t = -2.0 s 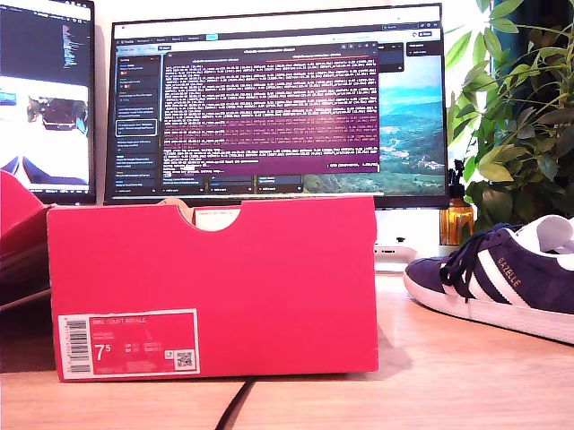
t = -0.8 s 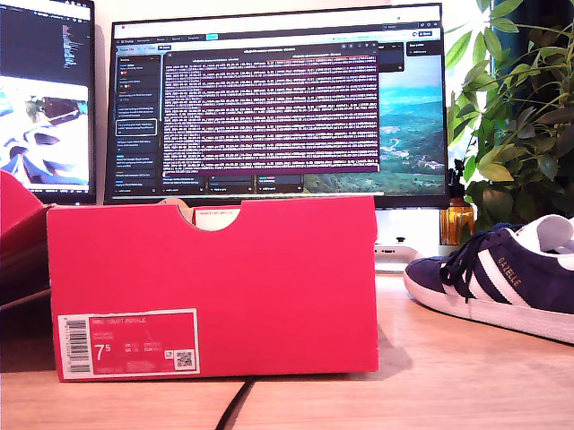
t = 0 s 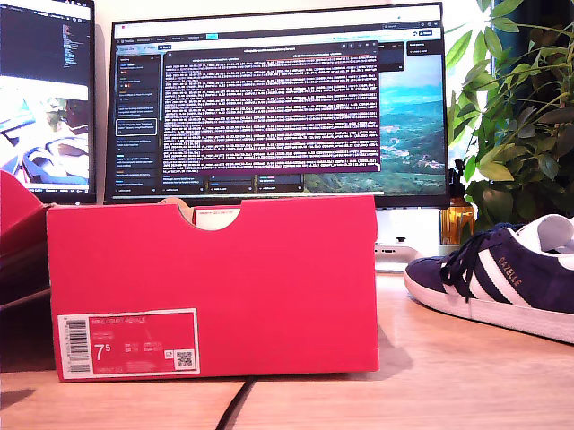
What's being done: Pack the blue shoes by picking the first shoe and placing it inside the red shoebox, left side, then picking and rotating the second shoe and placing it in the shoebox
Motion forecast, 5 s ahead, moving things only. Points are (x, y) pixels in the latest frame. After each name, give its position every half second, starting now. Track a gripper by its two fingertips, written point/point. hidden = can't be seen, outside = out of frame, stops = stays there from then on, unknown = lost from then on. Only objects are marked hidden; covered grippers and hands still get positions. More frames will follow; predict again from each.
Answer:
blue shoe with white stripes: (513, 280) (513, 280) (513, 280) (513, 280) (514, 278) (518, 265) (472, 137) (317, 78) (268, 140) (220, 202) (213, 225)
left gripper: outside (59, 279)/(56, 268) (65, 286)/(62, 273) (65, 286)/(62, 273) (65, 287)/(62, 275) (65, 294)/(62, 282) (65, 302)/(62, 292) stops
right gripper: outside outside outside (541, 256)/(569, 236) (531, 299)/(553, 273) (507, 274)/(530, 256) (432, 149)/(471, 132) (293, 68)/(327, 70) (243, 135)/(279, 139) (194, 202)/(231, 208) (214, 155)/(257, 168)

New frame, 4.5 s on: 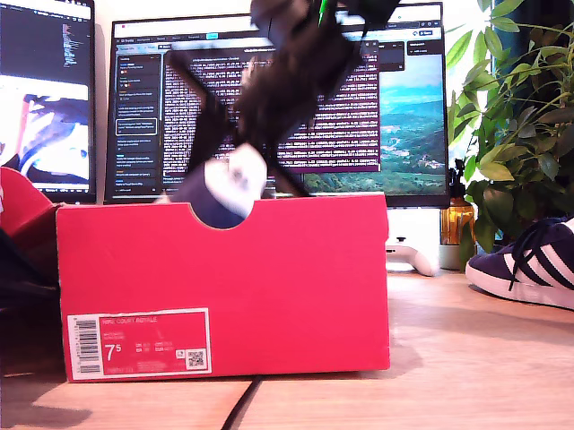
blue shoe with white stripes: (220, 202) (213, 225) (207, 247) (202, 265) stops
blue shoe with white stripes: (551, 266) (551, 266) (551, 266) (551, 266) (551, 266) (551, 266) (551, 266) (551, 266) (546, 266) (530, 241) (504, 179)
right gripper: (194, 202)/(231, 208) (214, 155)/(257, 168) (235, 108)/(284, 128) (274, 76)/(327, 97) (389, 103)/(439, 100) (504, 130)/(552, 103) outside outside outside outside outside

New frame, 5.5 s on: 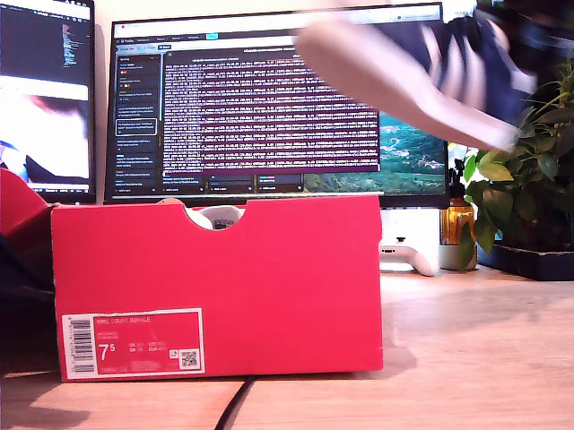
blue shoe with white stripes: (425, 76) (291, 70) (309, 159) (307, 202) (307, 208) (312, 207) (314, 203) (323, 205) (315, 249) (307, 277) (307, 278)
left gripper: (60, 300)/(56, 291) (60, 300)/(56, 291) (60, 300)/(56, 291) (56, 301)/(52, 292) (55, 301)/(51, 292) (55, 301)/(51, 292) (56, 301)/(53, 292) (55, 300)/(51, 291) (52, 299)/(48, 290) (51, 300)/(47, 291) (48, 305)/(45, 296)
right gripper: (491, 82)/(504, 86) (316, 61)/(326, 65) (313, 146)/(323, 149) (300, 192)/(311, 194) (299, 199)/(310, 202) (309, 201)/(320, 202) (315, 194)/(326, 195) (322, 194)/(332, 195) (310, 228)/(321, 230) (318, 237)/(328, 239) (320, 150)/(326, 150)

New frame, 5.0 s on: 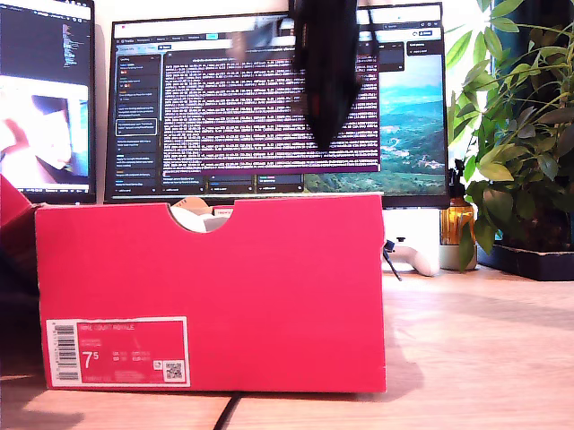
left gripper: (48, 305)/(45, 296) (14, 243)/(7, 236) outside outside outside outside outside outside outside outside outside
right gripper: (320, 150)/(326, 150) (331, 141)/(337, 141) (336, 141)/(342, 141) (340, 144)/(345, 143) (342, 145)/(347, 144) outside outside outside outside outside outside

